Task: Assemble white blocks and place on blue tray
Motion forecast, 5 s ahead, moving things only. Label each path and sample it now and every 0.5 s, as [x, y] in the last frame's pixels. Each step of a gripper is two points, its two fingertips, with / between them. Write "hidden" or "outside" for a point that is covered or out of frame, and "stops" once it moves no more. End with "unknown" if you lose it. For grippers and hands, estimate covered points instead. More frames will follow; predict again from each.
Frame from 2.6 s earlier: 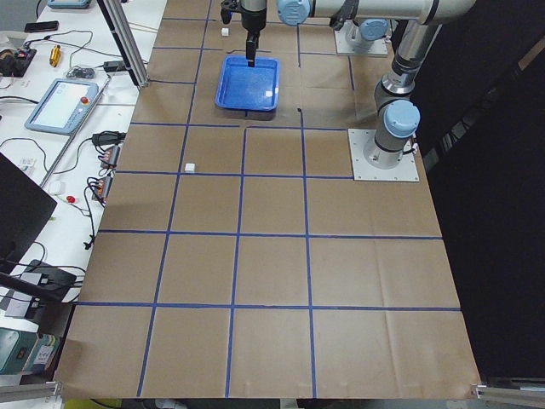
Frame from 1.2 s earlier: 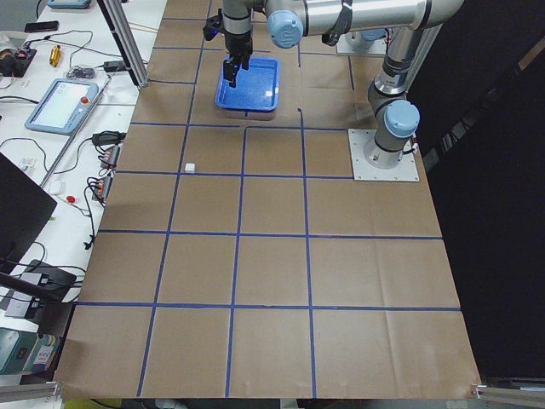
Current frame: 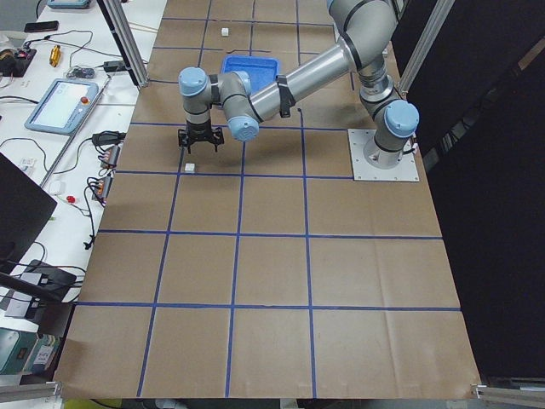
white block: [190, 168] [190, 168] [190, 168] [191, 163] [194, 145] [205, 116] [221, 94] [237, 87] [247, 84] stops
robot's left gripper: [192, 151]/[216, 150] [184, 163]/[207, 163] [185, 168]/[207, 168] [186, 169]/[203, 170] [191, 160]/[200, 160] [201, 119]/[209, 119] [228, 92]/[236, 93] [242, 89]/[249, 89] [246, 88]/[254, 87] [247, 88]/[257, 88] [244, 77]/[263, 77]
robot's right gripper: outside outside outside [237, 4]/[220, 3] [235, 21]/[218, 20] [235, 28]/[218, 28] [235, 32]/[219, 31] [235, 33]/[220, 33] [233, 33]/[222, 33] stops

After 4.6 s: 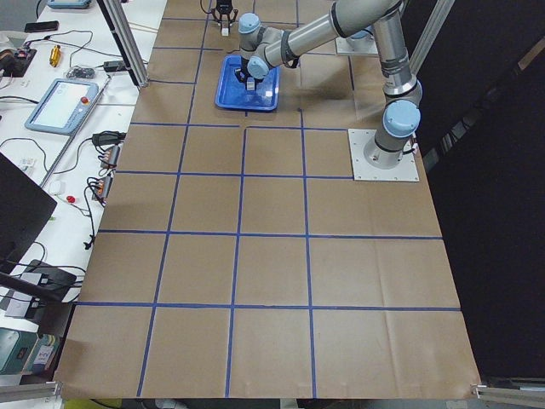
white block: [225, 32] [224, 29] [225, 26] [231, 27] [237, 43] [242, 61] [247, 76] [248, 79] stops
robot's left gripper: [245, 87]/[258, 87] [244, 73]/[264, 72] [239, 61]/[260, 57] [240, 55]/[258, 46] [246, 57]/[255, 43] stops
robot's right gripper: [231, 33]/[224, 33] [230, 31]/[223, 31] [228, 22]/[221, 21] [237, 28]/[230, 28] [244, 50]/[237, 49] [250, 67]/[242, 67] [253, 77]/[246, 76] [254, 80]/[246, 80] stops

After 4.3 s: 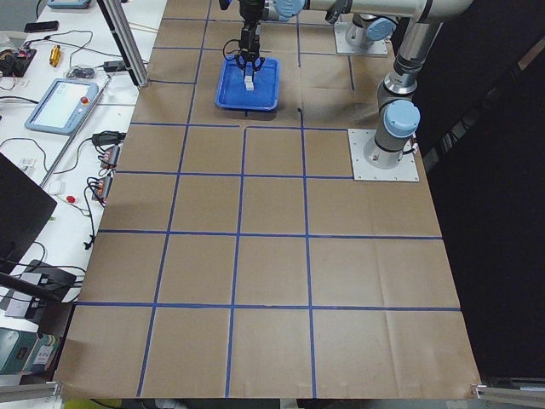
robot's right gripper: [254, 81]/[247, 80] [255, 82]/[247, 81] [255, 83]/[248, 82] [255, 83]/[248, 82] [255, 83]/[248, 82] [255, 83]/[248, 82] [255, 83]/[248, 82] [255, 83]/[248, 82] [260, 82]/[244, 81] [259, 79]/[241, 77] [255, 73]/[237, 70]

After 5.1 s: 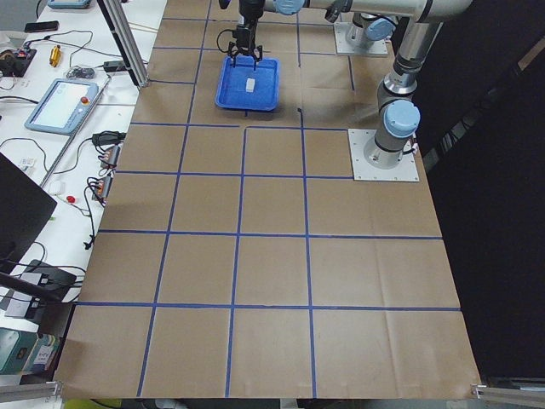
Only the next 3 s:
robot's right gripper: [255, 69]/[236, 67] [251, 53]/[233, 51] [251, 24]/[234, 20] outside outside outside outside

